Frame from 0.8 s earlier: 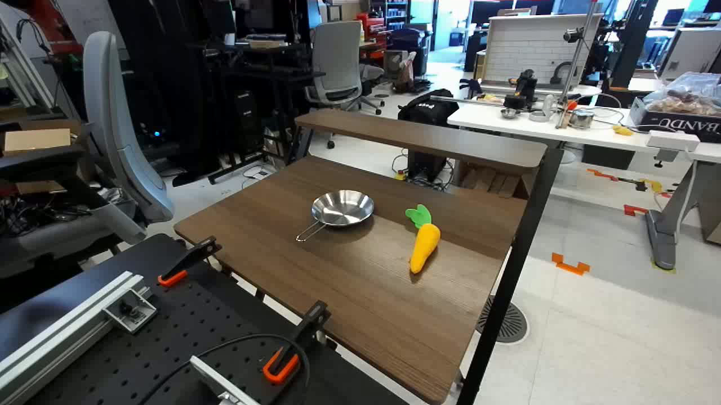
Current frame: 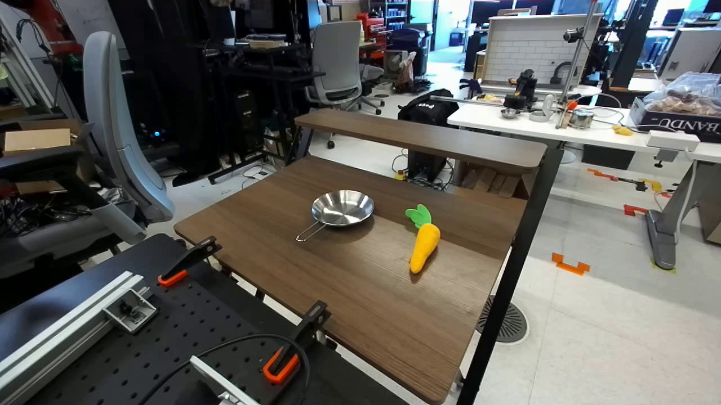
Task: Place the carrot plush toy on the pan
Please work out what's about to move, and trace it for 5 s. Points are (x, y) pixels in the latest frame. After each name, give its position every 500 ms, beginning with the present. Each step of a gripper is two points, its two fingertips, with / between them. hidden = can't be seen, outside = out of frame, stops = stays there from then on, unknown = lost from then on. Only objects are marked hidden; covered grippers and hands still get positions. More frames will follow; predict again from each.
orange carrot plush toy: (424, 239) (424, 239) (424, 239) (424, 239) (424, 239) (424, 239) (423, 239) (422, 239) (421, 239) (404, 216) (385, 190)
gripper: (225, 35)/(179, 36) (251, 71)/(205, 68) (330, 144)/(279, 133) (384, 197)/(333, 182) (429, 214)/(378, 200) (446, 227)/(397, 214) (445, 238)/(400, 226) (443, 248)/(404, 237) (429, 253)/(415, 249) (421, 237)/(416, 236) (392, 201)/(387, 200)

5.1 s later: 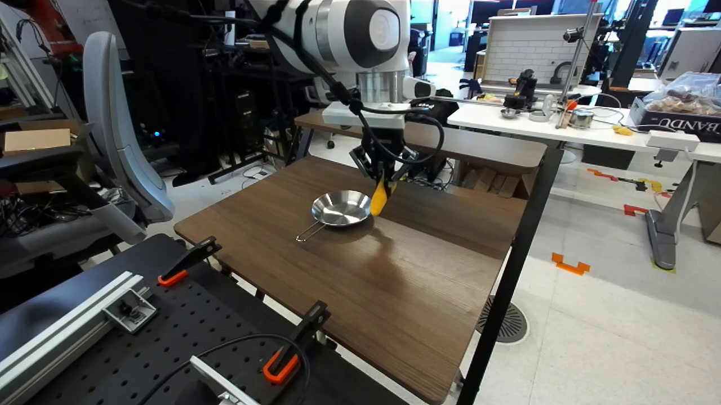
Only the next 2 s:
orange carrot plush toy: (382, 187) (355, 185) (350, 204) stops
gripper: (387, 198)/(382, 198) (361, 193)/(356, 193) (359, 197)/(340, 195) (366, 193)/(329, 188) (363, 172)/(322, 168)

